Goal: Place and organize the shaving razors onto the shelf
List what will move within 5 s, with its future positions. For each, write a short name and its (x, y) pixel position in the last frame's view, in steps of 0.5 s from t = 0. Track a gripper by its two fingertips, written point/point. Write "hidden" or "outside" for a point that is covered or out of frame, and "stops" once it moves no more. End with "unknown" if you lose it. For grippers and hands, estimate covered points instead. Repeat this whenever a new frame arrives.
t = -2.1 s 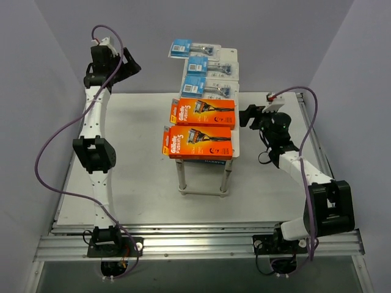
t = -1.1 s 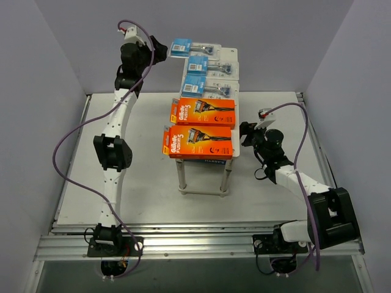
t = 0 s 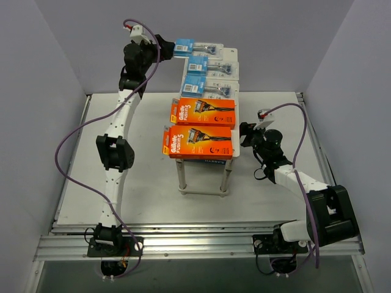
blue razor blister pack: (198, 49) (203, 50) (206, 50) stops
robot's left gripper: (158, 44)/(174, 42) (163, 44)/(179, 42) (166, 44)/(182, 43) (167, 44)/(183, 43) (165, 44)/(181, 42) (137, 41)/(154, 36) (130, 86)/(149, 82) (144, 116)/(163, 118) (149, 130)/(168, 134) (157, 133)/(177, 138) (156, 132)/(177, 137)
robot's right gripper: (228, 130)/(241, 129) (227, 131)/(240, 129) (227, 131)/(239, 130) (227, 131)/(239, 130) (226, 131)/(238, 130) (227, 132)/(240, 131) (242, 129)/(256, 130) (250, 128)/(267, 129) (253, 129)/(270, 130) stops

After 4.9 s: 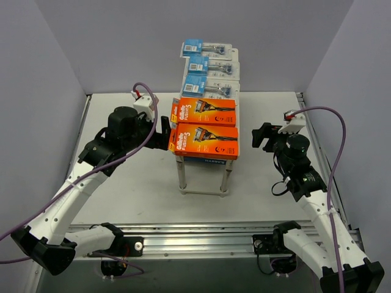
robot's left gripper: (156, 132)/(177, 137) (149, 132)/(170, 137) (136, 122)/(158, 124) (144, 112)/(164, 115) (150, 109)/(169, 111) (158, 108)/(178, 111) (158, 107)/(177, 110) (133, 122)/(153, 120) (146, 138)/(161, 135) (161, 146)/(171, 141) (169, 148)/(178, 142)
robot's right gripper: (254, 130)/(271, 131) (253, 129)/(270, 130) (252, 125)/(269, 126) (252, 119)/(270, 119) (250, 120)/(267, 120) (249, 120)/(266, 120) (249, 120)/(266, 120) (252, 125)/(268, 128) (249, 138)/(260, 140) (238, 144)/(244, 146) (233, 146)/(238, 147)

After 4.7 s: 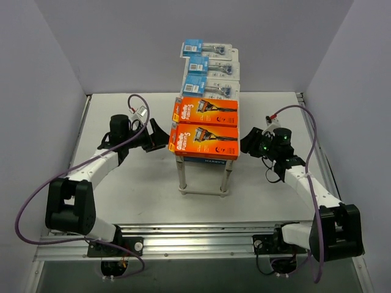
blue Harry's razor box: (203, 148) (203, 148) (203, 148) (203, 148) (203, 148) (204, 150) (205, 154) (205, 159) (204, 163) stops
robot's left gripper: (165, 145)/(175, 140) (172, 146)/(181, 141) (179, 148)/(188, 143) (182, 148)/(191, 144) (182, 148)/(192, 144) (183, 149)/(193, 146) (183, 157)/(193, 155) (183, 160)/(193, 158) (180, 162)/(191, 160) (180, 166)/(191, 164) (180, 167)/(191, 166)
robot's right gripper: (236, 144)/(241, 146) (230, 147)/(234, 148) (228, 147)/(232, 148) (227, 148)/(229, 149) (228, 148)/(228, 148) (229, 149)/(229, 149) (229, 152)/(230, 152) (229, 158)/(230, 158) (227, 164)/(227, 164) stops

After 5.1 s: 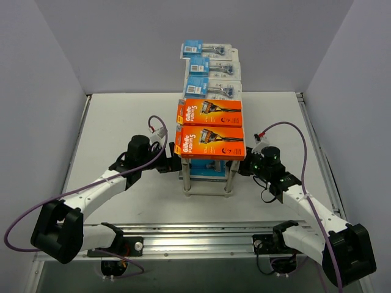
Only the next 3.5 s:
robot's left gripper: (180, 168)/(192, 166) (180, 170)/(192, 168) (180, 171)/(192, 171) (166, 167)/(178, 165) (155, 158)/(167, 155) (139, 152)/(155, 150) (132, 151)/(149, 148) (129, 151)/(146, 147)
robot's right gripper: (226, 164)/(227, 165) (226, 164)/(229, 164) (225, 164)/(231, 165) (228, 163)/(238, 165) (239, 154)/(250, 158) (249, 136)/(263, 142) (260, 131)/(275, 137) (261, 132)/(277, 139)

